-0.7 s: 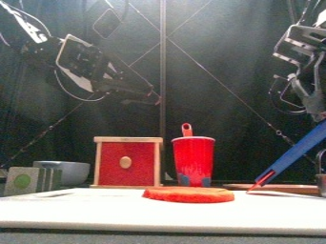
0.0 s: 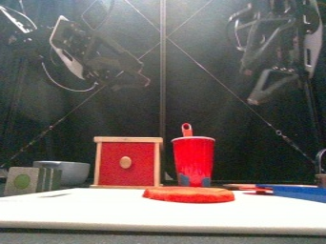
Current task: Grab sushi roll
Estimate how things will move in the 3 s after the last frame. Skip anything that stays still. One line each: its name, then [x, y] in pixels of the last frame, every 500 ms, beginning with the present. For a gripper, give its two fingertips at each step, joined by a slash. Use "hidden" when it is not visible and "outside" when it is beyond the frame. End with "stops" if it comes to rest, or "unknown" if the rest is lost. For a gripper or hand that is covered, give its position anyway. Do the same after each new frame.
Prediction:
left gripper: [148, 84]/[141, 68] [147, 71]/[145, 52] [149, 67]/[146, 48] [151, 63]/[148, 43] [127, 80]/[128, 64] [85, 113]/[92, 103] [42, 146]/[56, 143]
right gripper: [251, 102]/[245, 73] [236, 91]/[239, 72] [233, 88]/[235, 69] [230, 86]/[232, 65] [229, 91]/[230, 71] [230, 100]/[228, 83] [230, 110]/[227, 95]

